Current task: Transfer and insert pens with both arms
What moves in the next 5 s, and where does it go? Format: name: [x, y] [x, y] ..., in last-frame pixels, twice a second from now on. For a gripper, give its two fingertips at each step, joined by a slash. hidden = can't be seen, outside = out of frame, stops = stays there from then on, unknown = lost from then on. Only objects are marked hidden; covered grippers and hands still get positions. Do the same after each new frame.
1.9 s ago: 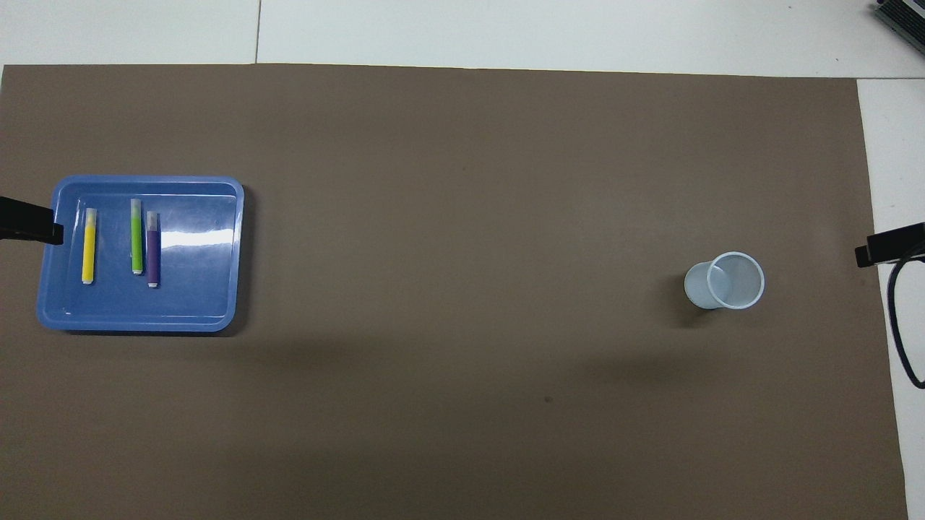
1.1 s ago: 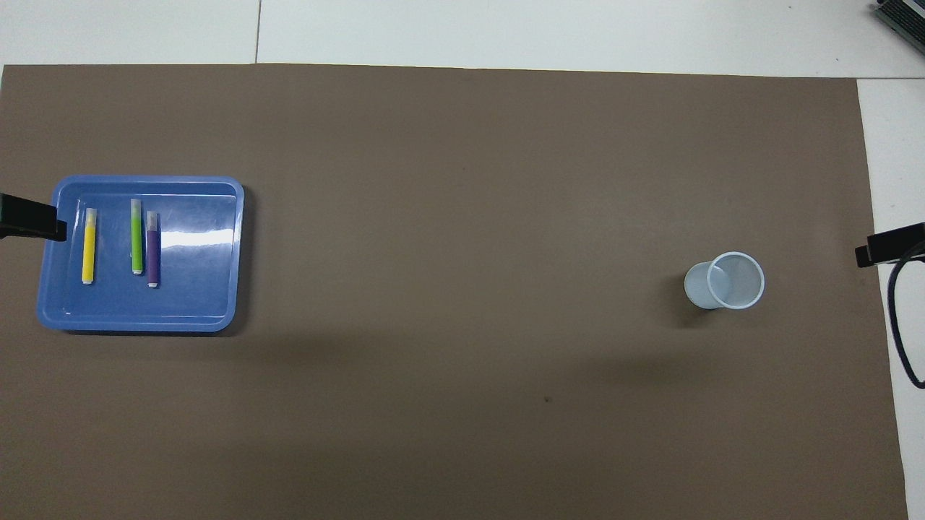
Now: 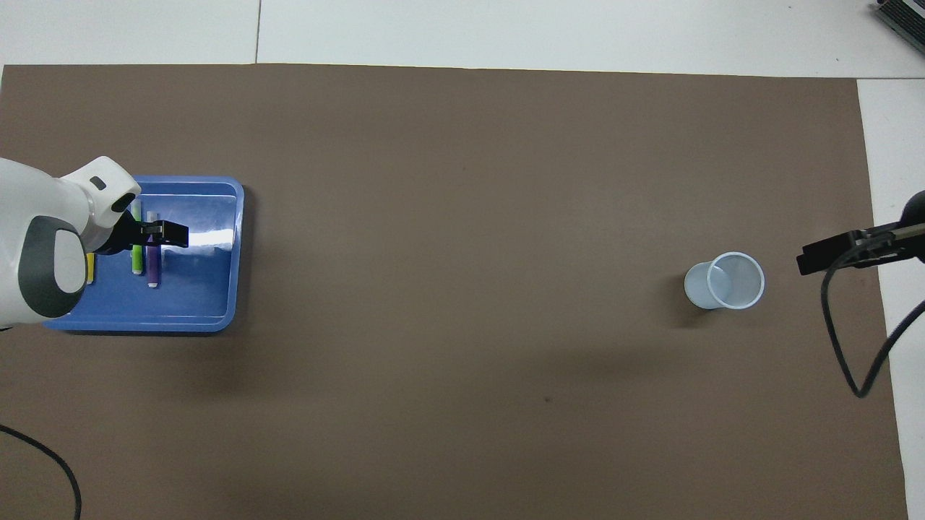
purple pen: [153, 250] [153, 250] [153, 250] [155, 250] [160, 251] [158, 250] [152, 244] [155, 240] [162, 239] [165, 233] [196, 231]
robot's left gripper: [183, 239]/[131, 242] [192, 245]/[142, 245] [190, 248]/[141, 247] [194, 252]/[146, 251] [173, 255]/[166, 254] [160, 250]/[155, 250] [159, 249]/[154, 249] [166, 248]/[162, 249] [177, 245]/[173, 247] [180, 234]/[175, 236] [213, 231]/[208, 234]
robot's right gripper: [886, 253]/[810, 265] [831, 245]/[759, 250] [832, 253]/[763, 254] [869, 267]/[793, 269] [871, 258]/[795, 262] [833, 256]/[760, 265] [750, 265]/[685, 263] [654, 264]/[596, 250] [598, 267]/[545, 244] [548, 254]/[498, 225] [489, 235]/[447, 193]

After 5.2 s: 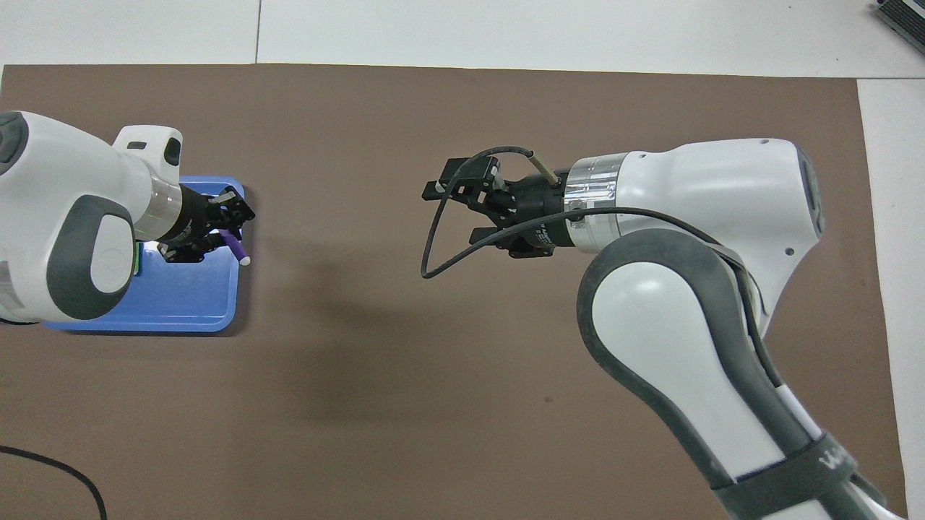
purple pen: [225, 235] [264, 244] [285, 244] [305, 239] [323, 235] [327, 231] [327, 231] [327, 231] [327, 231] [328, 231] [353, 239]
robot's left gripper: [239, 234]/[235, 237] [280, 245]/[276, 250] [291, 237]/[288, 243] [314, 234]/[311, 240] [329, 229]/[328, 235] [335, 226]/[333, 233] [334, 225]/[332, 232] [333, 225]/[332, 232] [333, 225]/[331, 232] [333, 225]/[331, 232] [332, 202]/[320, 254]
robot's right gripper: [472, 234]/[429, 192] [468, 248]/[415, 223] [432, 253]/[374, 233] [427, 251]/[369, 231] [410, 240]/[349, 221] [389, 245]/[331, 230] [381, 242]/[339, 231] [369, 240]/[348, 234] [362, 239]/[347, 235] [360, 239]/[346, 236] [366, 246]/[354, 243]

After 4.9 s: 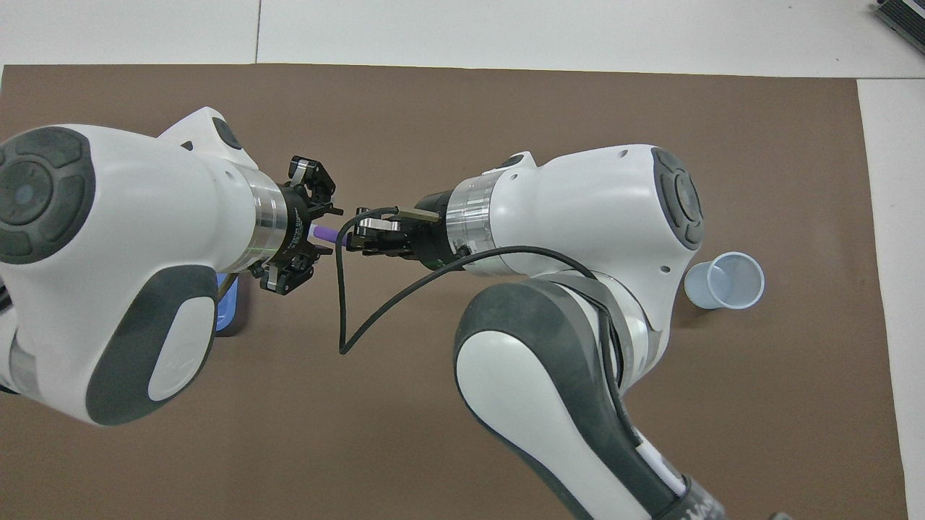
purple pen: [345, 238] [387, 244] [477, 247] [551, 254] hidden [684, 251] [718, 257] [744, 269] [747, 276] [747, 282] [745, 284]
robot's left gripper: [333, 207]/[322, 248] [307, 203]/[282, 271] [167, 195]/[144, 264] [47, 192]/[34, 265] [32, 201]/outside [90, 213]/[30, 231] [129, 228]/[74, 233] [141, 228]/[94, 231] [148, 231]/[104, 234] [150, 235]/[111, 237] [139, 238]/[129, 238]
robot's right gripper: [365, 245]/[352, 242] [398, 247]/[385, 245] [482, 247]/[470, 246] [578, 255]/[564, 255] [653, 250]/[640, 252] [720, 254]/[706, 257] [754, 256]/[741, 260] [774, 269]/[762, 273] [780, 276]/[768, 280] [776, 286]/[764, 290] [776, 287]/[764, 292]

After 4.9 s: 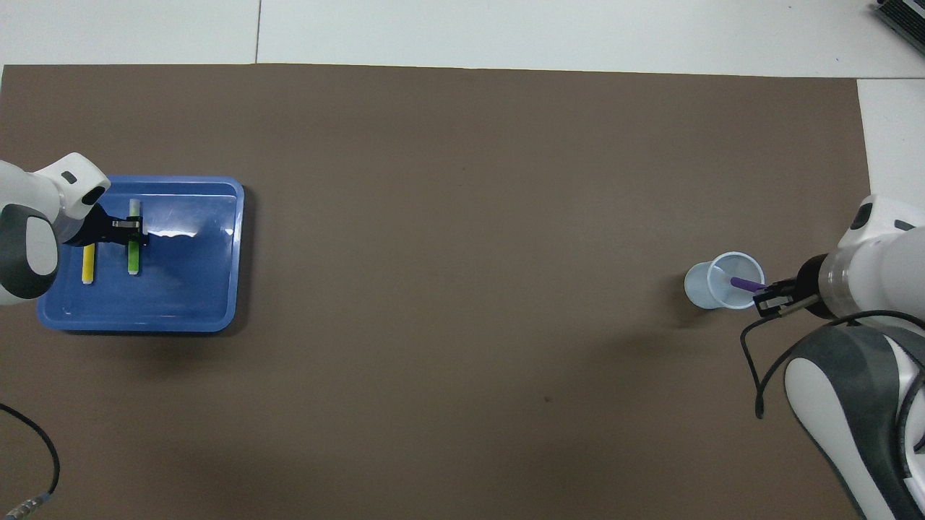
green pen: [134, 237] [123, 239] [115, 236] [160, 255] [264, 262] [346, 257] [424, 257] [446, 268] [476, 301] [486, 310] [482, 310]
robot's left gripper: [140, 237]/[129, 237] [126, 239]/[116, 239] [112, 240]/[102, 244] [166, 247]/[157, 256] [266, 251]/[261, 263] [345, 250]/[343, 263] [428, 250]/[431, 262] [444, 259]/[446, 272] [484, 290]/[486, 303] [496, 299]/[497, 312] [491, 299]/[492, 313]
robot's right gripper: [776, 289]/[765, 294] [766, 285]/[755, 289] [763, 283]/[746, 289] [787, 274]/[730, 295] [757, 287]/[698, 307] [655, 299]/[606, 315] [603, 306]/[556, 323] [556, 303]/[504, 319] [541, 283]/[492, 296] [528, 281]/[494, 290] [519, 286]/[487, 294]

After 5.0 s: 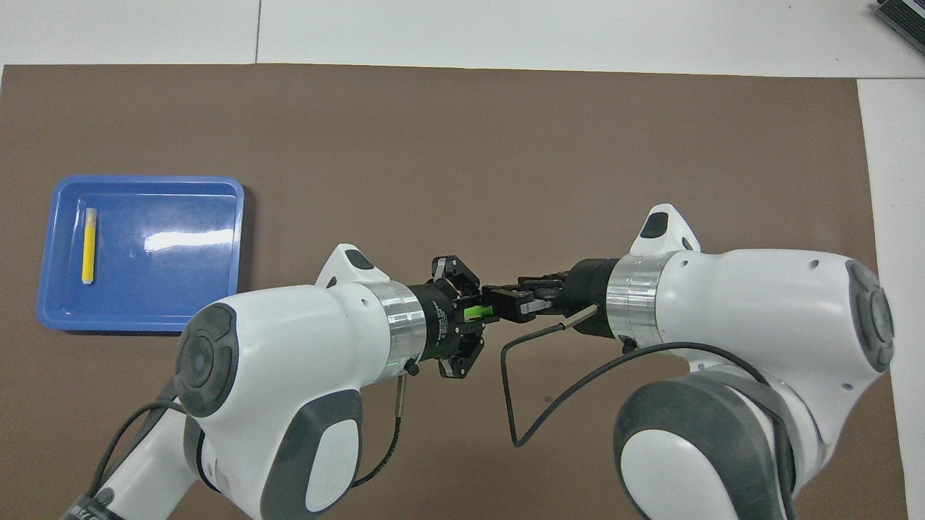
green pen: [483, 311] [477, 306] [474, 305] [479, 308] [515, 309] [570, 307] [642, 301] [724, 290] [764, 291] [768, 293] [758, 291]
robot's left gripper: [492, 299]/[493, 313] [487, 296]/[489, 309] [485, 292]/[486, 305] [488, 296]/[489, 309] [469, 264]/[476, 311] [320, 171]/[350, 235] [150, 123]/[200, 179] [107, 128]/[143, 197] [74, 161]/[73, 227] [82, 190]/[38, 231] [85, 211]/[29, 226]
robot's right gripper: [518, 286]/[487, 294] [511, 289]/[485, 297] [501, 294]/[489, 297] [504, 297]/[491, 301] [538, 302]/[525, 306] [571, 302]/[557, 306] [663, 291]/[649, 296] [745, 278]/[729, 283] [787, 280]/[772, 285] [785, 283]/[770, 287] [774, 283]/[760, 287]

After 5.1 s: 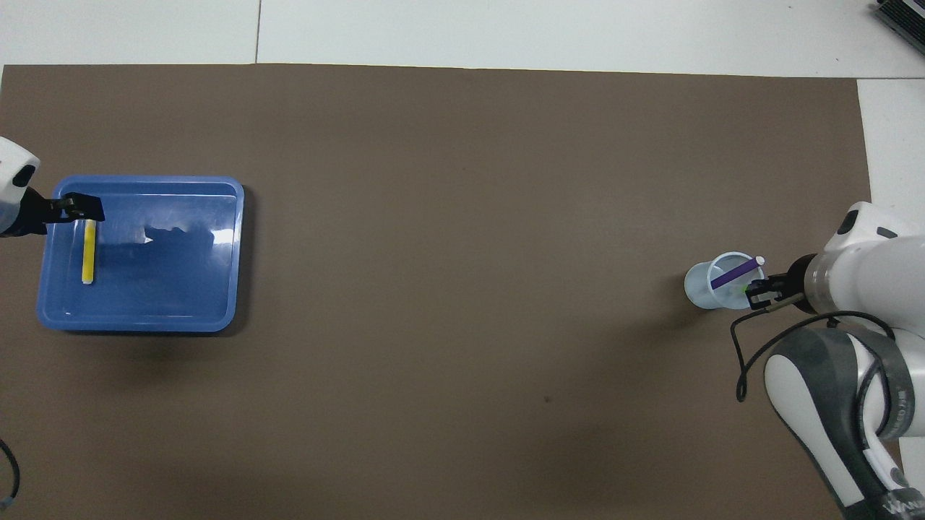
green pen: [756, 290] [740, 286] [737, 286] [737, 287] [738, 287] [739, 287] hidden hidden hidden hidden hidden
yellow pen: [90, 246] [90, 246] [94, 245] [105, 245] [118, 241] [144, 235] [207, 239] [321, 243] [419, 257] [478, 282] [488, 298]
robot's left gripper: [99, 215]/[45, 227] [128, 227]/[77, 233] [124, 229]/[87, 235] [114, 232]/[105, 233] [115, 236]/[106, 238] [151, 225]/[144, 231] [214, 232]/[208, 241] [321, 226]/[319, 236] [408, 250]/[407, 260] [464, 276]/[464, 287] [480, 290]/[480, 302]
robot's right gripper: [770, 281]/[756, 286] [754, 275]/[741, 279] [767, 271]/[730, 282] [779, 274]/[723, 292] [792, 279]/[733, 298] [761, 288]/[704, 303] [673, 295]/[625, 308] [619, 295]/[574, 308] [569, 294]/[518, 307] [544, 285]/[493, 296] [527, 289]/[485, 298]

